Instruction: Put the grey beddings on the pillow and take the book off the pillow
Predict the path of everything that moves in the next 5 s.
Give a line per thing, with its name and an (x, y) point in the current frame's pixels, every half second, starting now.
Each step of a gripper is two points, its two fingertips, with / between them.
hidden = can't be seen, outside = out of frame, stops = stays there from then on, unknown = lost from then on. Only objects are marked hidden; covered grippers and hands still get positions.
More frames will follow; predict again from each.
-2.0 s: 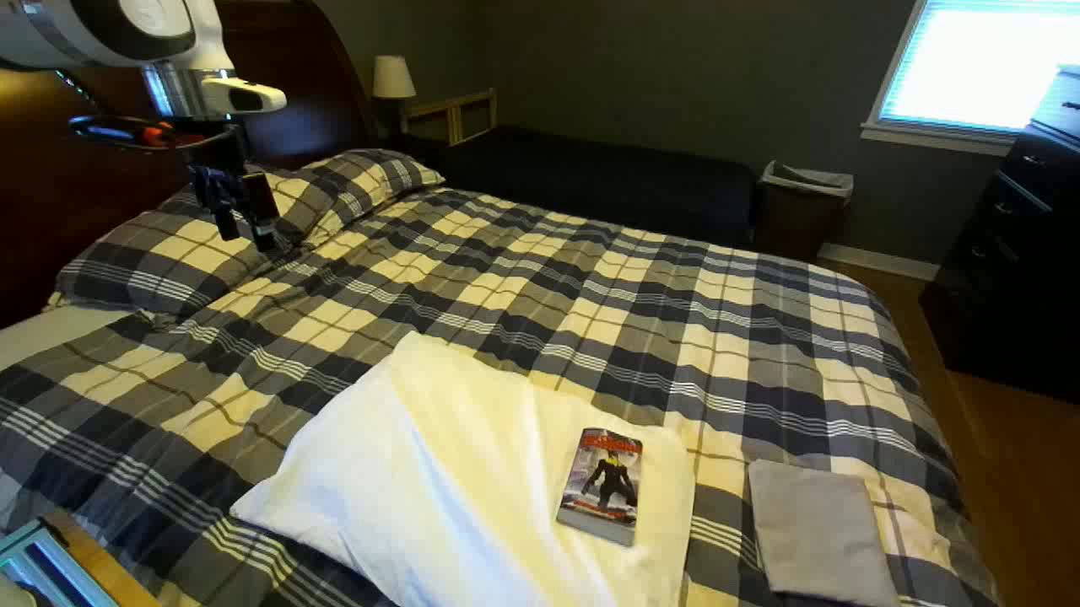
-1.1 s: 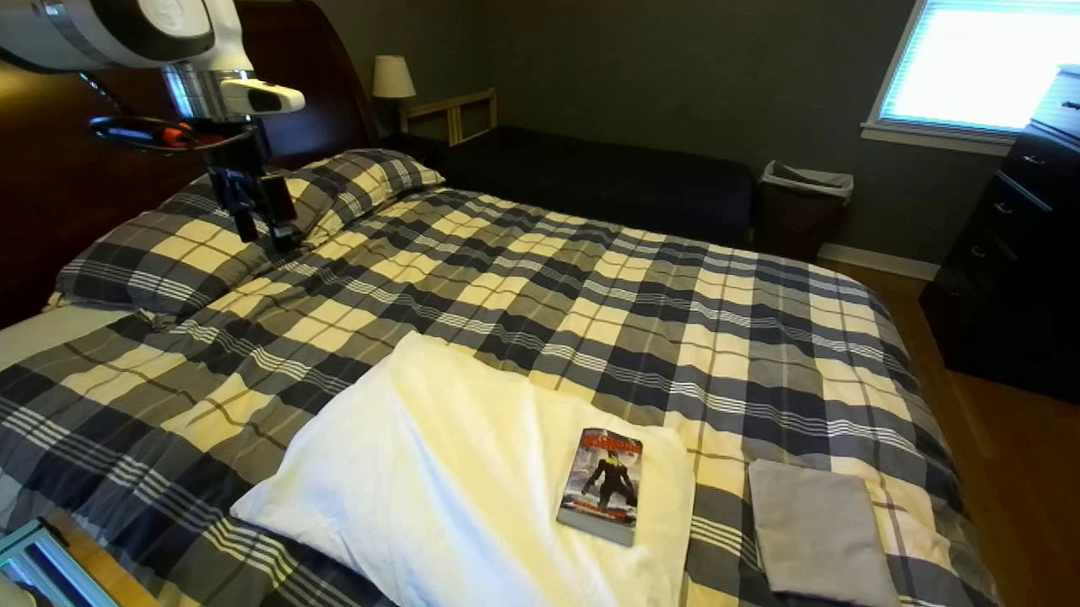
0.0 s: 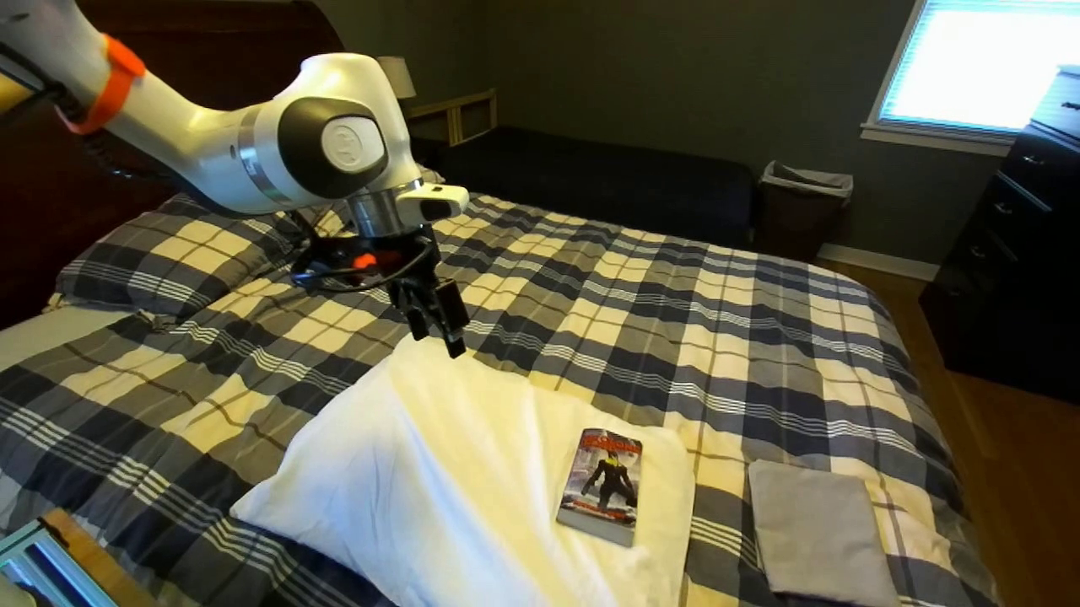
paperback book: (601, 484) (601, 484) (601, 484) (601, 484) (601, 484) (601, 484) (601, 484) (601, 484) (606, 486) (613, 489) (628, 480)
gripper: (460, 353)/(425, 338) (469, 352)/(433, 338) (510, 368)/(466, 355) (532, 410)/(485, 395) (570, 436)/(520, 423) (596, 450)/(543, 441) (615, 462)/(565, 455) (612, 471)/(564, 466) (617, 478)/(570, 475) (623, 481)/(588, 481) (637, 477)/(619, 477)

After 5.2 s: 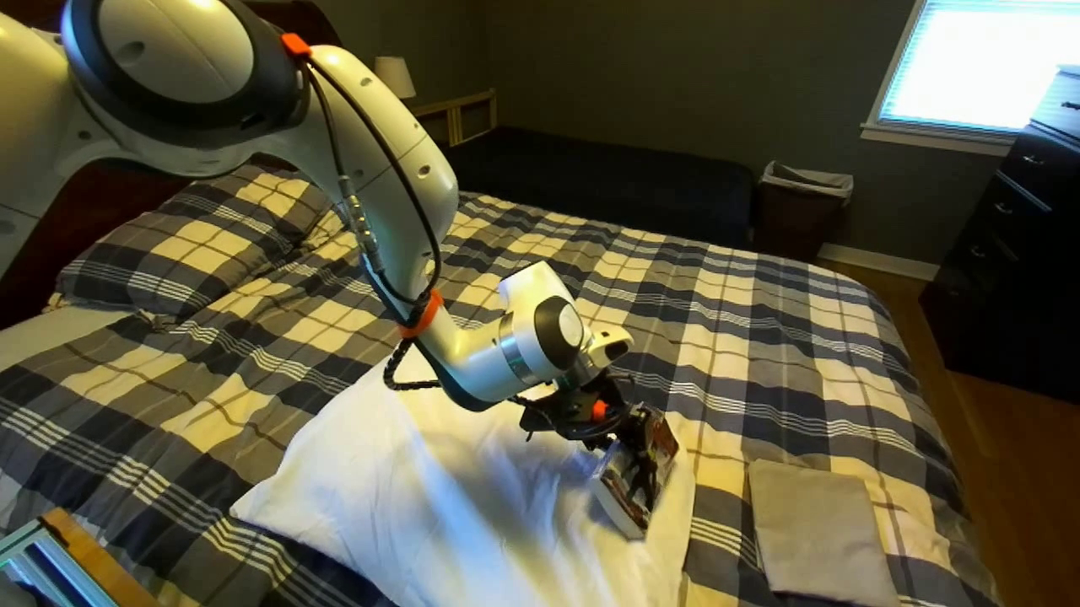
paperback book: (636, 472) (638, 404) (621, 339) (606, 335) (597, 342) (599, 349) (604, 364) (606, 368) (606, 368) hidden hidden
gripper: (645, 464)/(629, 464) (650, 399)/(635, 401) (629, 332)/(616, 337) (614, 328)/(601, 333) (602, 334)/(590, 338) (605, 337)/(593, 340) (608, 340)/(588, 343) (620, 324)/(585, 329) (653, 331)/(614, 334) (688, 395)/(642, 392) (715, 471)/(661, 461)

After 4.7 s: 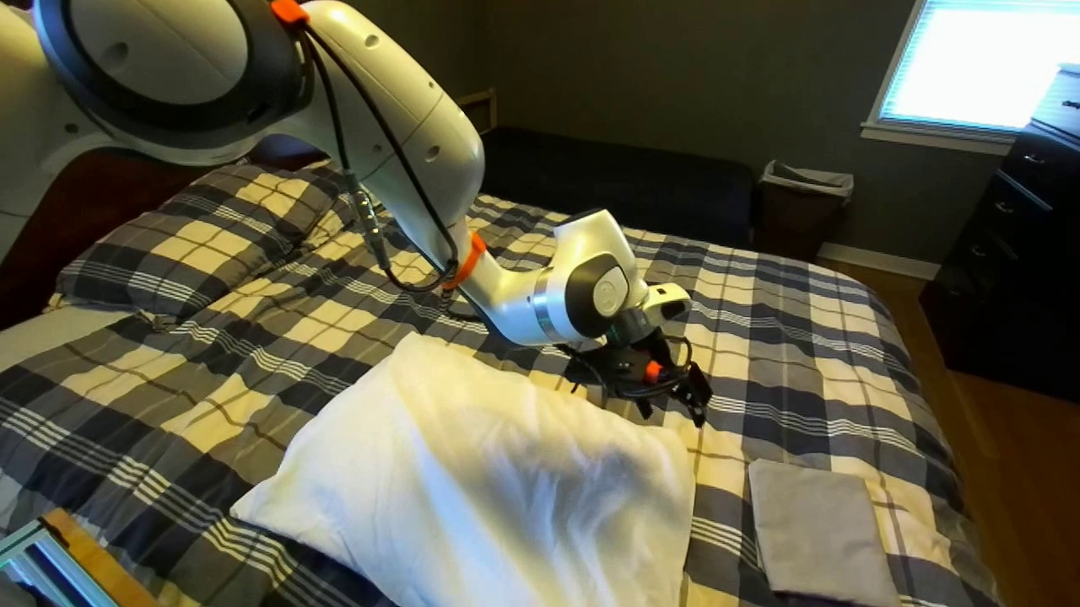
gripper: (699, 421)/(650, 415) (720, 498)/(664, 485) (739, 584)/(676, 563) outside outside outside outside outside outside outside outside

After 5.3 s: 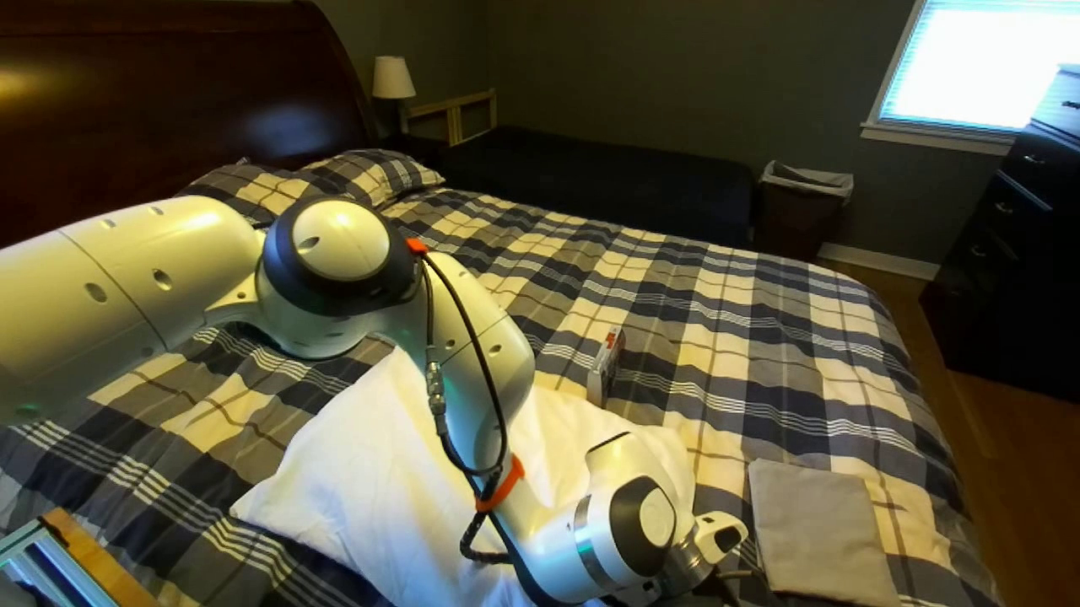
folded grey bedding: hidden hidden hidden hidden (685, 580) (633, 537) (584, 501) (541, 481) stops
gripper: outside outside outside (751, 605)/(745, 605) (688, 555)/(683, 555) (627, 495)/(623, 495) (561, 456)/(557, 456) (516, 438)/(510, 438) (534, 428)/(496, 430) (565, 414)/(507, 412) (644, 399)/(585, 403)

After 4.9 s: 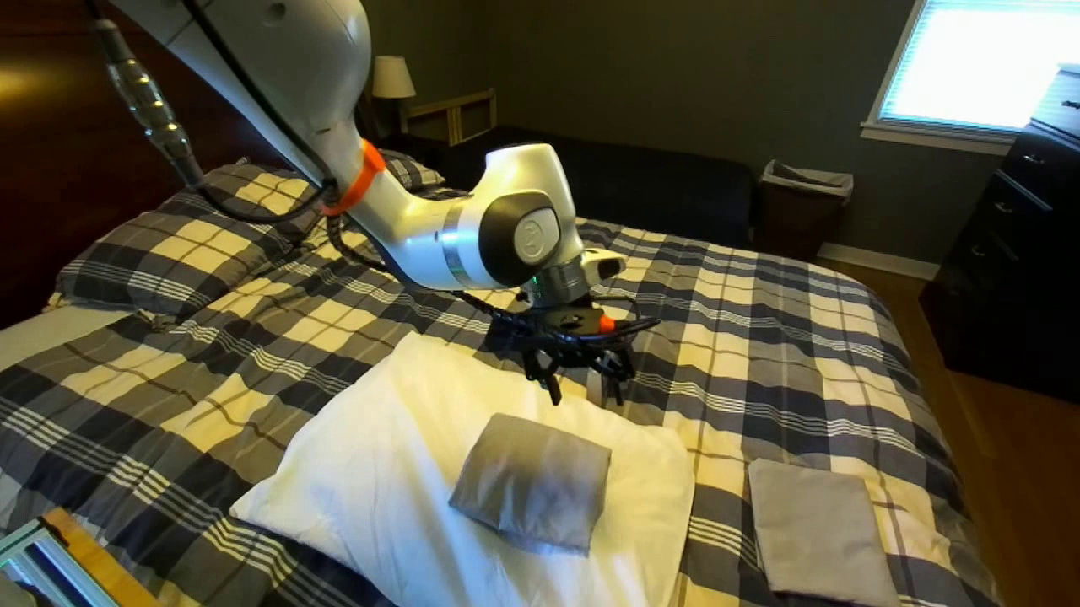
gripper: (619, 402)/(560, 403) (707, 416)/(647, 425) (748, 442)/(688, 455) (754, 434)/(695, 446) (773, 446)/(714, 455) (786, 483)/(725, 489) (801, 514)/(739, 518) (809, 526)/(748, 531) (813, 532)/(754, 538) (819, 531)/(761, 538) (814, 536)/(782, 540)

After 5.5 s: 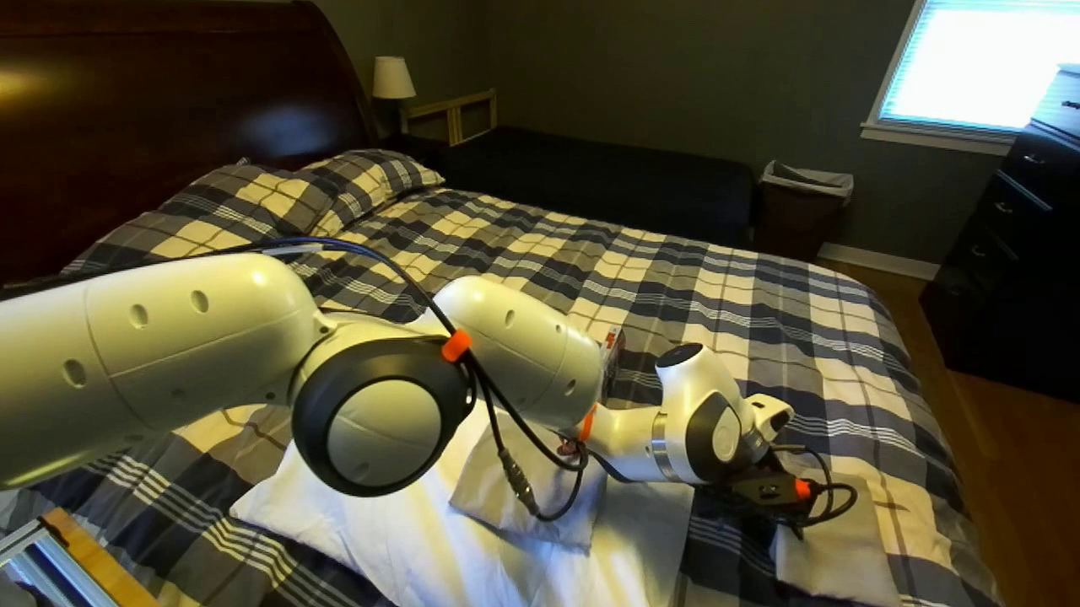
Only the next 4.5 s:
folded grey bedding: (827, 535) (814, 529) (802, 524) (748, 518) (731, 517) (711, 520) (661, 507) (621, 486) (617, 484) (597, 487)
gripper: (800, 534)/(795, 535) (799, 521)/(795, 521) (785, 500)/(780, 500) (742, 491)/(737, 491) (732, 489)/(727, 488) (717, 489)/(712, 489) (665, 478)/(660, 478) (614, 451)/(609, 452) (616, 453)/(612, 453) (590, 457)/(585, 456)

